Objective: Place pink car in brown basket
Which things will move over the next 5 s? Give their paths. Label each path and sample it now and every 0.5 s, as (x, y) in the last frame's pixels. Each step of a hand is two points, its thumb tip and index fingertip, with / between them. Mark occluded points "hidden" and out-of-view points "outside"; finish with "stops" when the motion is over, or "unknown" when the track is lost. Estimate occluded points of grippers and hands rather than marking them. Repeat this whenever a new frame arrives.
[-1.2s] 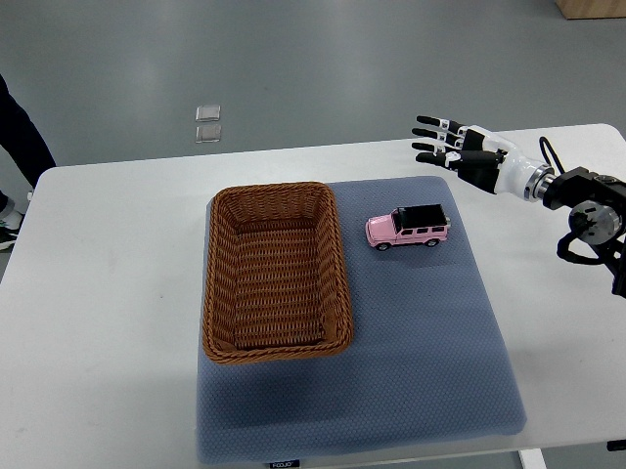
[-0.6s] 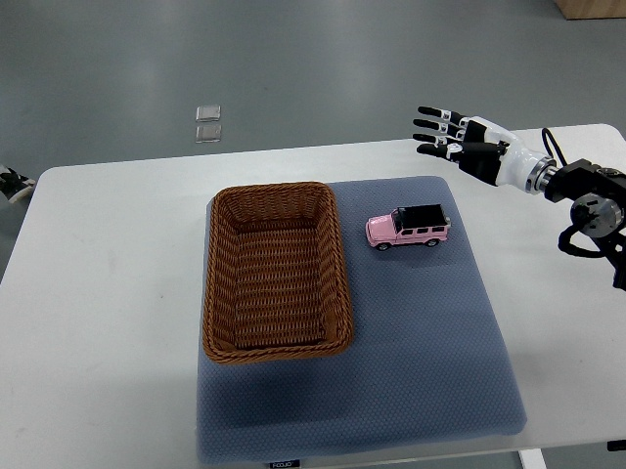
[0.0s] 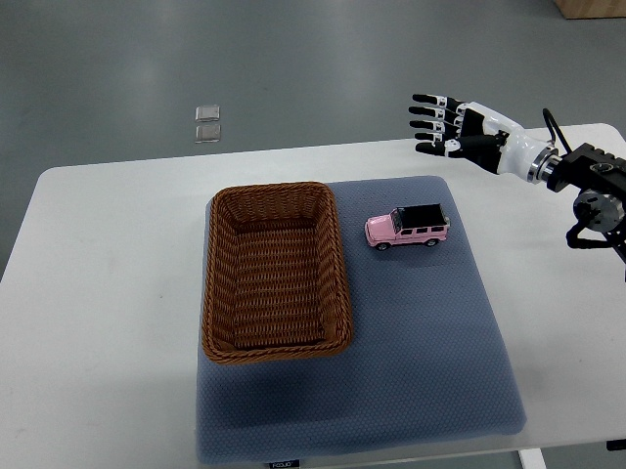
pink toy car: (408, 227) (408, 227) (408, 227) (410, 228) (412, 229) (414, 223) (418, 207) (406, 190) (323, 190) (270, 225) (271, 266)
black and white robot hand: (417, 148)/(414, 98) (417, 183)/(395, 133) (426, 224)/(377, 179) (425, 230)/(380, 193) (423, 237)/(383, 207) (424, 235)/(386, 210) (429, 220)/(391, 194) (418, 202)/(379, 175) (341, 199)/(295, 174) (291, 231)/(241, 210) (290, 247)/(231, 221)

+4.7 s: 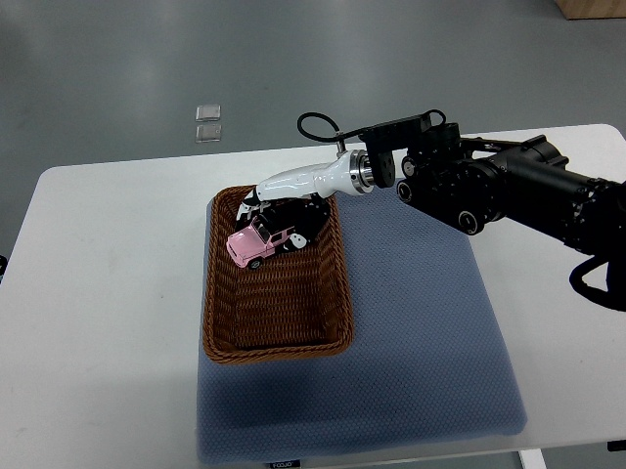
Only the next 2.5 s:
pink toy car: (267, 239) (273, 275) stops
black and white robot hand: (288, 245)/(238, 224) (297, 229)/(243, 197) (339, 157)/(319, 106) (403, 153)/(407, 113) (409, 158)/(415, 119) (414, 162)/(423, 124)

